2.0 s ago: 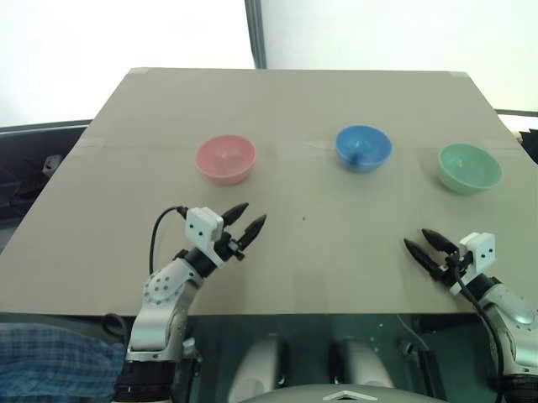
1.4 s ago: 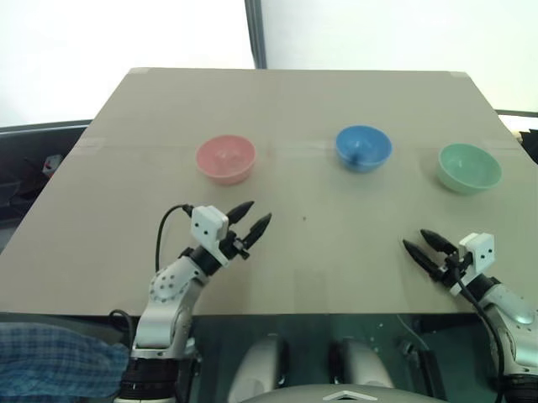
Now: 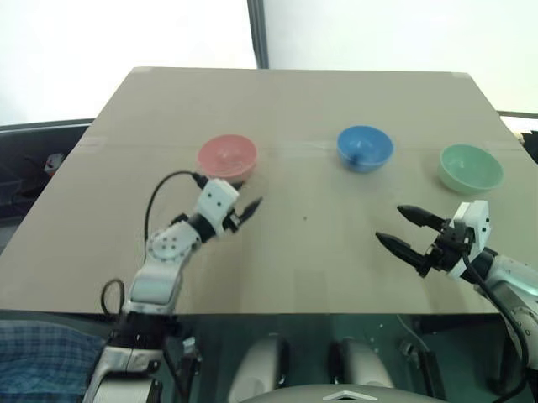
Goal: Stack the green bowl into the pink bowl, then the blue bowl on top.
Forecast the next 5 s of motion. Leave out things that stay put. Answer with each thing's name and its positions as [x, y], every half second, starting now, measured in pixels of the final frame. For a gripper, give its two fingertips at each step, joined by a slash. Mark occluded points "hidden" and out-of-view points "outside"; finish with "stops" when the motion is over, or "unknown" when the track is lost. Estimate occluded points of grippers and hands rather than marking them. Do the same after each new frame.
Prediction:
pink bowl: [226, 160] [226, 160] [224, 157] [241, 164] [303, 208] [306, 215] stops
green bowl: [469, 168] [469, 168] [469, 168] [469, 168] [469, 168] [469, 168] [469, 168] [472, 167] [474, 166] [444, 164] [375, 163]
left gripper: [245, 181]/[262, 197] [235, 170]/[250, 184] [230, 170]/[238, 181] [245, 184]/[249, 192] [293, 236]/[294, 243] [329, 210]/[315, 252] [284, 162]/[293, 189] [271, 161]/[285, 191] [258, 159]/[277, 194] [251, 158]/[271, 194] [245, 158]/[265, 193]
right gripper: [397, 207]/[375, 233] [393, 195]/[371, 222] [393, 191]/[371, 220] [395, 191]/[371, 219] [396, 191]/[372, 218] [398, 191]/[372, 218] [434, 182]/[403, 205] [443, 179]/[422, 198] [453, 176]/[441, 190] [434, 177]/[422, 190] [383, 181]/[365, 197]

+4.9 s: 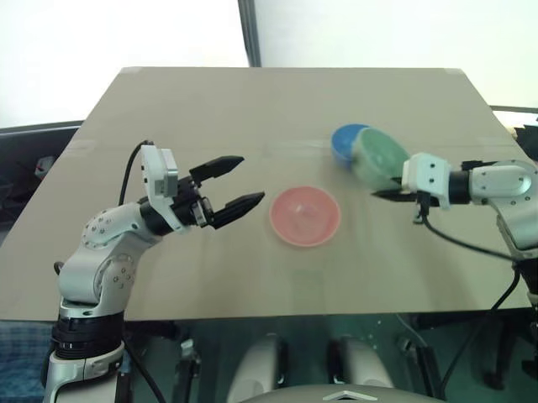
green bowl: [382, 160] [347, 179] [312, 199] [301, 213] [303, 213] stops
blue bowl: [363, 149] [363, 149] [363, 149] [362, 148] [359, 148] [357, 147] [358, 144] [358, 140] [349, 138] [313, 193] [311, 205]
left gripper: [245, 158]/[265, 193] [246, 159]/[266, 194] [247, 161]/[267, 195] [249, 162]/[268, 196] [249, 163]/[269, 196] [249, 164]/[268, 197] [241, 158]/[264, 190] [238, 154]/[263, 186] [237, 155]/[261, 187] [243, 156]/[264, 189] [237, 172]/[259, 202]
right gripper: [391, 179]/[371, 194] [351, 191]/[341, 210] [311, 203]/[311, 227] [304, 194]/[306, 220] [328, 169]/[326, 190] [348, 158]/[339, 173] [347, 163]/[342, 172] [349, 160]/[343, 170] [344, 160]/[339, 175] [308, 202]/[309, 225] [377, 199]/[372, 218]

